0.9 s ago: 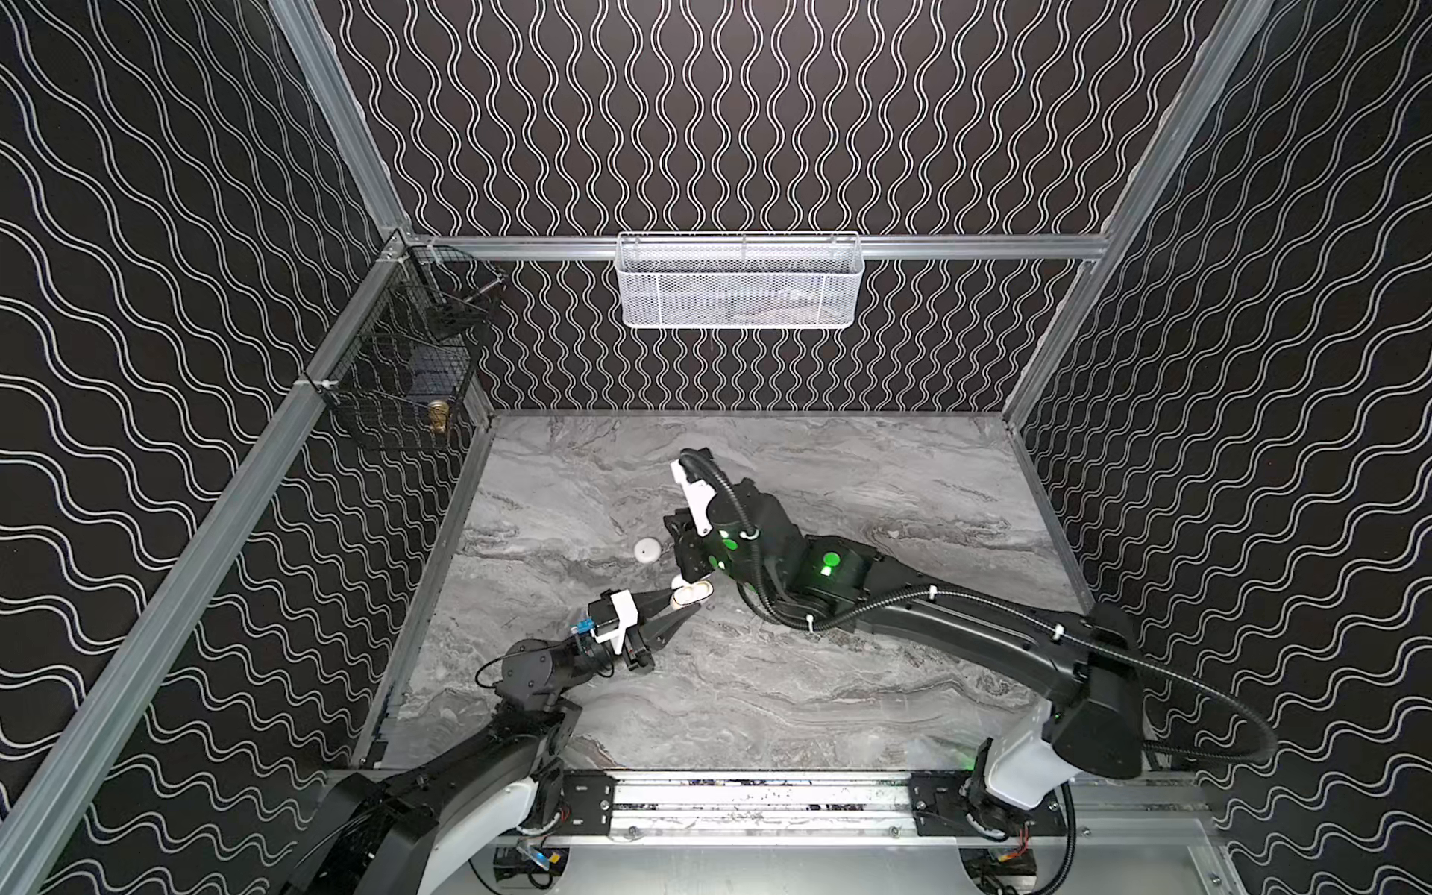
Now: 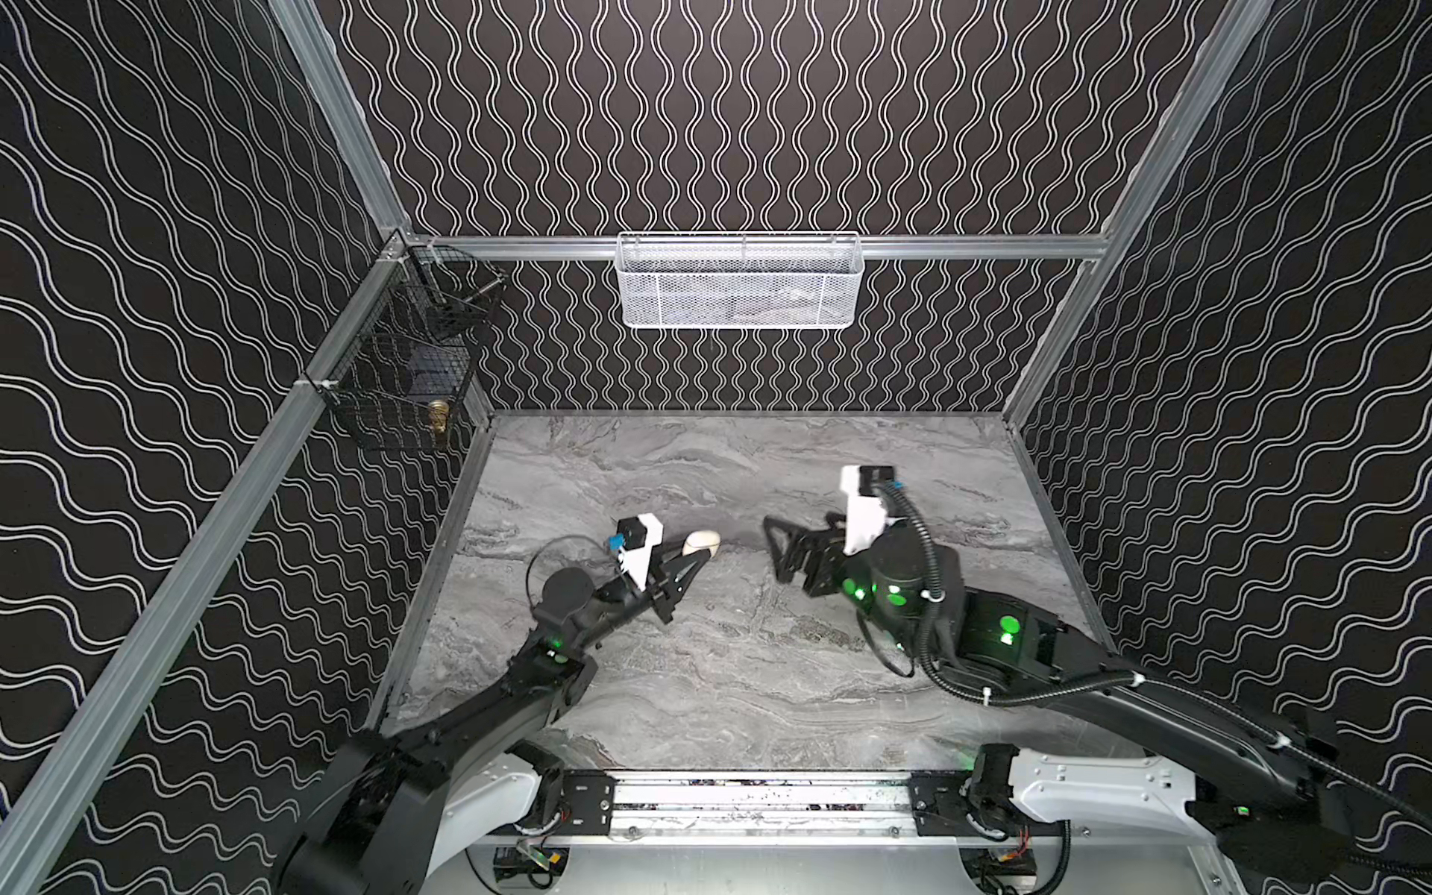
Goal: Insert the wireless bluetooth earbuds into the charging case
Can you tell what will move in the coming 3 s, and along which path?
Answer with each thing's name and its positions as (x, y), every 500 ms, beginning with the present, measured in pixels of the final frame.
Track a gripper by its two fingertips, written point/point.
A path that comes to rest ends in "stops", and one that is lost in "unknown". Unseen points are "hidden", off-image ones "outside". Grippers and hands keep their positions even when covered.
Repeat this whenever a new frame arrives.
cream earbud charging case: (700, 544) (737, 550) (763, 582) stops
left gripper: (712, 550)/(694, 539) (742, 559)/(731, 544) (765, 588)/(759, 573) (756, 595)/(754, 575) (669, 590)/(677, 559) (609, 576)/(612, 543) (613, 582)/(613, 546)
right gripper: (781, 580)/(765, 521) (865, 534)/(904, 499) (924, 553)/(1009, 553) (929, 566)/(940, 530) stops

